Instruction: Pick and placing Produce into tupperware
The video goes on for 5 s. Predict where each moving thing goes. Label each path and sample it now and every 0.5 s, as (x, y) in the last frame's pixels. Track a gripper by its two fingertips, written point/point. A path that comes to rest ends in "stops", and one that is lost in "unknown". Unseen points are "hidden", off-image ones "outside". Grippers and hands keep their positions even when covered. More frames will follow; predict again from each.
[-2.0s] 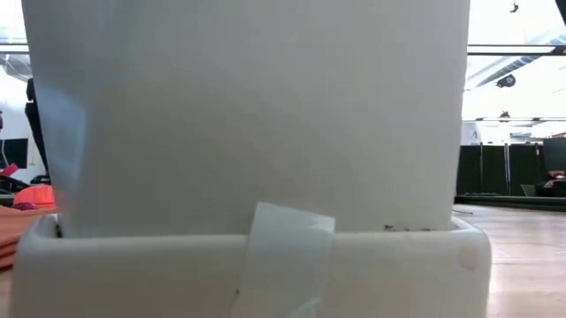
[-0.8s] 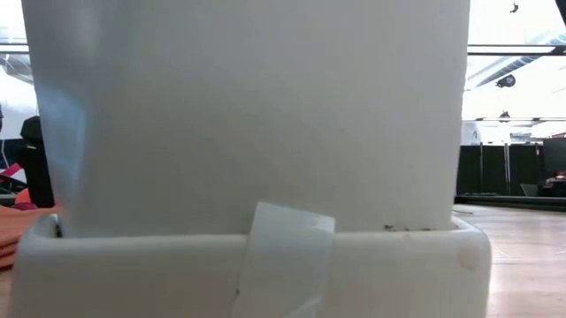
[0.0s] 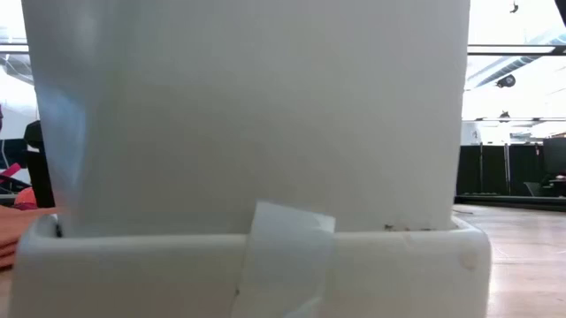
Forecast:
right gripper: outside outside outside (433, 51)/(407, 51) (468, 87)/(429, 84) (469, 120)/(425, 112) (457, 133)/(420, 122) outside outside outside outside

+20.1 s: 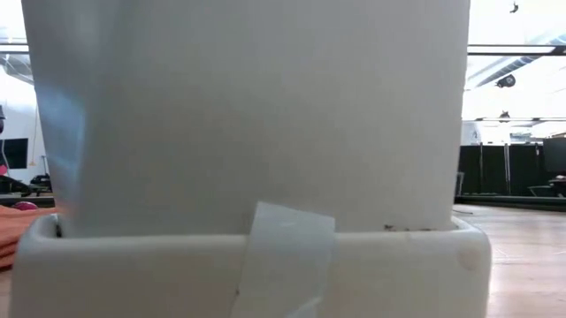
left gripper: outside outside outside outside outside outside outside (36, 208)/(45, 203) (26, 214)/(37, 210) (23, 214)/(33, 210) (23, 214)/(32, 210)

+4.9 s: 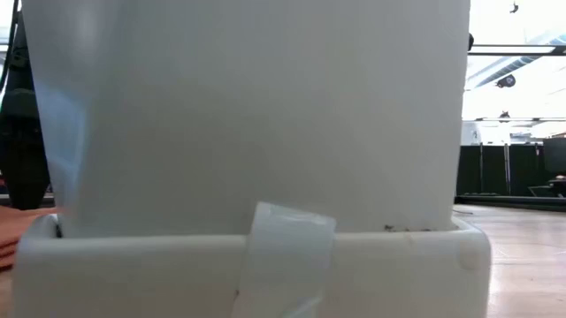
dark red cherry with stem: (444, 208) (444, 208) (444, 208) (444, 208) (444, 208) (444, 208) (444, 208) (444, 208) (444, 208) (478, 208) (478, 208)
right gripper: outside outside outside (455, 83)/(424, 81) (461, 148)/(438, 141) (455, 180)/(429, 175) (455, 184)/(424, 178) (455, 185)/(424, 179) (455, 198)/(426, 193) (453, 203)/(433, 200) (449, 201)/(433, 198)

